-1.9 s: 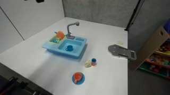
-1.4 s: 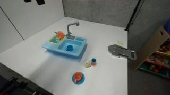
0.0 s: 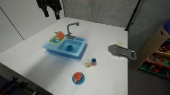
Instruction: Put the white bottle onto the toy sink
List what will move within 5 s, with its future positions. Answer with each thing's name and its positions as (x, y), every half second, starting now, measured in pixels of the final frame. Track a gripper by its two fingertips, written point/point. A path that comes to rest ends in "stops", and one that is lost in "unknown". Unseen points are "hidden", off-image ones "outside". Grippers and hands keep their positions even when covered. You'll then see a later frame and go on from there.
gripper: (58, 19)/(48, 17) (62, 30)/(54, 27) (65, 35)/(58, 32) (71, 42)/(66, 37) (79, 52)/(74, 45) (84, 60)/(81, 53) (85, 59)/(82, 52) (87, 59)/(84, 51) (89, 62)/(86, 54) (90, 66)/(87, 57) (89, 68)/(87, 60)

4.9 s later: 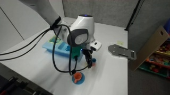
white toy bottle: (88, 64) (88, 64) (88, 63) (88, 63) (87, 62) (85, 56) (82, 48) (77, 45) (75, 45) (70, 42) (62, 39)
gripper: (89, 68)/(87, 59) (89, 68)/(87, 60) (89, 65)/(87, 57) (89, 64)/(87, 59) (89, 62)/(88, 60) (87, 54)/(86, 52) (83, 47)/(82, 45) (78, 44)/(76, 41) (77, 44)/(76, 42) (72, 40)/(70, 38) (63, 37)/(61, 35)

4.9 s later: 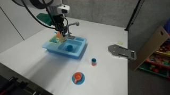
white toy bottle: (63, 39) (55, 38) (53, 40) (52, 42) (51, 44) (51, 44) (52, 43) stops
gripper: (64, 37)/(62, 35) (56, 35)/(54, 34) (53, 37)/(51, 36) (52, 40)/(50, 39) (51, 43)/(49, 42) (52, 42)/(49, 41) (53, 41)/(51, 40) (54, 42)/(52, 41) (55, 42)/(51, 40) (56, 39)/(49, 36) (55, 33)/(48, 30)

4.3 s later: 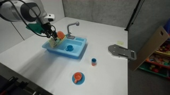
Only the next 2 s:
gripper: (56, 41)/(50, 38) (55, 35)/(48, 32) (56, 29)/(49, 26) (55, 22)/(46, 20) (44, 14)/(33, 12)

